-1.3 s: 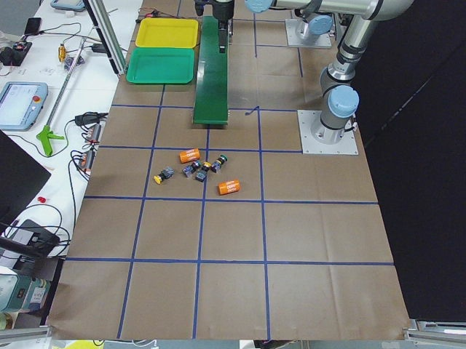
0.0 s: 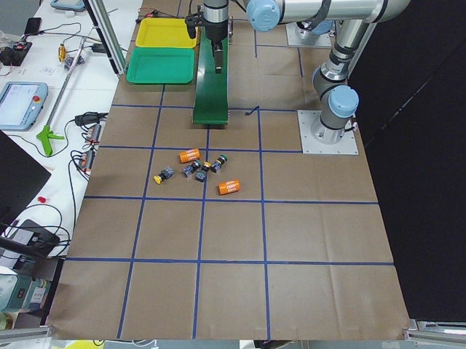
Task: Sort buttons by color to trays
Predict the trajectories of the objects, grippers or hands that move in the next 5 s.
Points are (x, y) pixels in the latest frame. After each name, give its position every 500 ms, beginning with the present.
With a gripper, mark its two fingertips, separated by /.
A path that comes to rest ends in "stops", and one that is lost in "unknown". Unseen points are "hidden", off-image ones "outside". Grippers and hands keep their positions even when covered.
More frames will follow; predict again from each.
orange cylinder: (229, 188) (229, 188) (229, 188) (229, 188) (229, 188) (229, 188) (223, 178) (218, 167) (213, 153) (209, 129) (206, 105)
robot's left gripper: (218, 72)/(216, 57) (221, 109)/(217, 92) (220, 145)/(218, 126) (219, 167)/(219, 148) (219, 184)/(221, 166) (224, 193)/(224, 175) (229, 197)/(229, 181) (222, 190)/(224, 180) (205, 153)/(212, 145) (198, 119)/(208, 116) (200, 105)/(210, 105)

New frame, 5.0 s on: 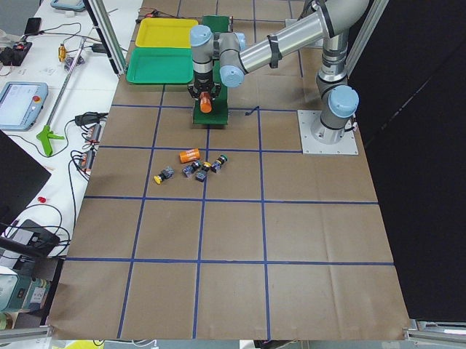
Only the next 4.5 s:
orange cylinder: (205, 103) hidden hidden hidden hidden hidden (211, 64) (212, 58) (212, 51) (213, 45)
orange cylinder: (189, 156) (189, 156) (189, 156) (189, 156) (189, 156) (189, 156) (189, 156) (188, 155) (185, 149) (191, 129)
robot's left gripper: (200, 105)/(211, 104) (204, 101)/(215, 101) (199, 100)/(218, 100) (194, 118)/(213, 113) (185, 137)/(200, 127) (182, 153)/(189, 141) (187, 162)/(190, 149) (188, 162)/(190, 154) (184, 155)/(187, 148) (186, 134)/(193, 129)
robot's right gripper: outside outside outside outside (241, 3)/(225, 2) stops

